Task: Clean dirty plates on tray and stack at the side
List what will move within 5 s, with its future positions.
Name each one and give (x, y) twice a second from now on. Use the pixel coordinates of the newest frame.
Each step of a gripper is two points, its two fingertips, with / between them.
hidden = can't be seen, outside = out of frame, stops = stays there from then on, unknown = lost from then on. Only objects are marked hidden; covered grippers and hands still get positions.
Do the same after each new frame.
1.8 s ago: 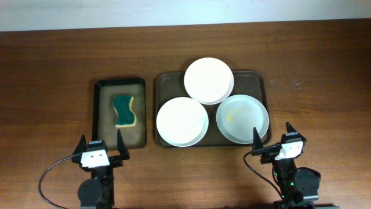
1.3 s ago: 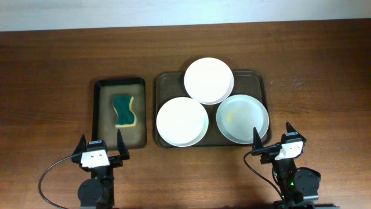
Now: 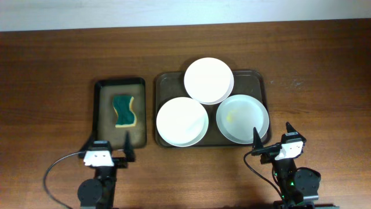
robot's left gripper: (98, 132)/(129, 131) (115, 130)/(148, 153) (108, 90)/(140, 100) (110, 98)/(137, 95) (99, 115)/(126, 106) (111, 116)/(128, 109) (114, 120)/(133, 114) (125, 118)/(126, 118) (110, 108)/(135, 100) (116, 108)/(128, 104) (110, 116)/(133, 108)

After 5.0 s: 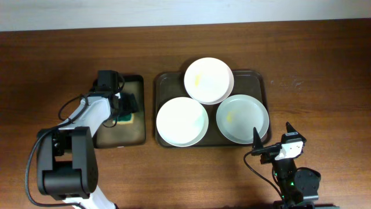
green and yellow sponge: (123, 109) (123, 111) (124, 108) (124, 108) (121, 110) (119, 111) (117, 109) (114, 106) (111, 98) (112, 100) (111, 96)
robot's left gripper: (110, 116)/(133, 108) (121, 120)/(121, 120) (107, 107)/(129, 100) (116, 105)/(120, 103) (114, 116)/(124, 113) (104, 114)/(129, 106) (117, 110)/(117, 110) (104, 89)/(104, 89) (110, 102)/(110, 102) (114, 108)/(114, 108) (114, 103)/(114, 103)

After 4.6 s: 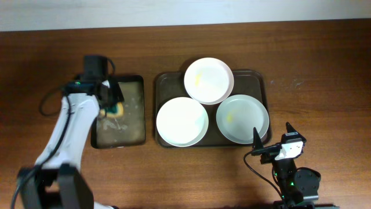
green and yellow sponge: (112, 102) (110, 94) (111, 91) (141, 95) (166, 103) (175, 112) (181, 119) stops
robot's left gripper: (111, 99)/(111, 99) (116, 114)/(116, 114) (116, 114)/(116, 114) (138, 75)/(138, 75) (185, 116)/(185, 116) stops
robot's right gripper: (255, 129)/(285, 124) (255, 129)/(285, 124) (255, 129)/(285, 124) (255, 129)/(285, 124) (255, 129)/(285, 124) (240, 137)/(263, 122) (259, 119)/(288, 112) (233, 104)/(243, 104) (205, 114)/(216, 114) (203, 116)/(212, 116) (201, 120)/(206, 120)

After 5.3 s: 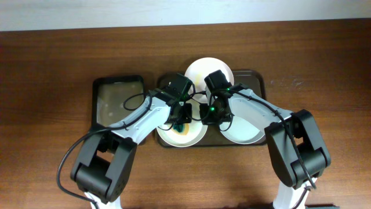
green and yellow sponge: (181, 120) (182, 119) (183, 117) (180, 118) (176, 119) (175, 119) (175, 119) (174, 118) (171, 117) hidden (118, 107)
white plate: (181, 122) (181, 122) (181, 122) (180, 124) (179, 125) (179, 125) (179, 125) (179, 125) (179, 125) (178, 125) (185, 109)
large dark brown tray: (212, 109) (212, 109) (212, 109) (210, 110) (208, 111) (208, 111) stops
robot's left gripper: (183, 118)/(183, 118) (183, 117)/(184, 117) (177, 113)/(190, 113) (177, 113)/(183, 113) (175, 117)/(176, 117) (161, 116)/(161, 116) (172, 112)/(172, 112) (176, 115)/(176, 115) (159, 115)/(159, 115) (138, 101)/(138, 101) (110, 99)/(111, 99)
robot's right gripper: (204, 122)/(206, 122) (206, 123)/(206, 123) (206, 123)/(206, 123) (206, 123)/(206, 123) (205, 123)/(205, 123) (203, 124)/(203, 124) (204, 124)/(204, 124) (204, 124)/(204, 124) (202, 123)/(202, 123) (203, 124)/(204, 124) (210, 103)/(210, 103)

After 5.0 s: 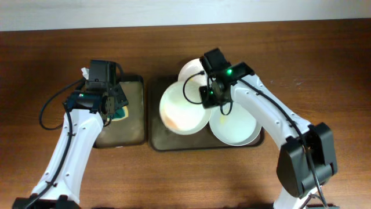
green and yellow sponge: (118, 107) (121, 111) (121, 113) (121, 114) (121, 115) (121, 115) (121, 115) (121, 115) (121, 115) (123, 114) (134, 113)
white plate: (185, 108) (188, 98) (194, 86) (215, 84) (275, 73) (285, 89) stops
pale pink plate: (202, 82) (202, 82) (202, 82) (202, 82) (202, 82) (202, 82) (202, 82) (202, 82) (199, 84) (188, 96) (175, 115)
robot's left gripper: (111, 100)/(111, 100) (114, 106)/(115, 106) (114, 108)/(114, 108) (114, 108)/(114, 108) (115, 110)/(116, 110) (115, 110)/(116, 110) (115, 110)/(116, 109) (115, 110)/(116, 110) (115, 110)/(116, 109) (117, 109)/(117, 109) (131, 107)/(131, 107)
robot's right gripper: (211, 100)/(211, 100) (208, 85)/(208, 85) (199, 75)/(200, 75) (238, 78)/(238, 78) (308, 80)/(309, 80) (302, 88)/(318, 96) (248, 65)/(261, 69) (221, 79)/(233, 77) (223, 80)/(226, 80) (208, 90)/(208, 90) (196, 110)/(199, 110)

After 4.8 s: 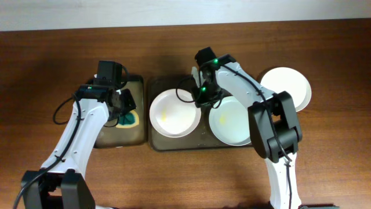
green and yellow sponge: (127, 113) (145, 112) (150, 112) (161, 113) (163, 114) (163, 114) (167, 116) (168, 117) (155, 114) (162, 108) (157, 112)
pale pink plate: (175, 113) (174, 117) (172, 117) (172, 117) (172, 117) (172, 117) (172, 117) (172, 117) (168, 116) stops
pale blue plate: (235, 121) (235, 121) (233, 121) (232, 121) (232, 121) (232, 121) (232, 121) (232, 121) (229, 121) stops
robot's left gripper: (124, 108)/(124, 108) (144, 106)/(144, 106) (146, 107)/(147, 107) (160, 106)/(163, 106) (158, 109)/(166, 107) (160, 112)/(166, 110) (167, 113)/(167, 113) (169, 116)/(169, 116) (145, 115)/(145, 115) (158, 102)/(158, 102) (156, 110)/(156, 110)
robot's right gripper: (199, 107)/(199, 107) (190, 114)/(198, 112) (194, 115)/(198, 115) (196, 115)/(196, 115) stops

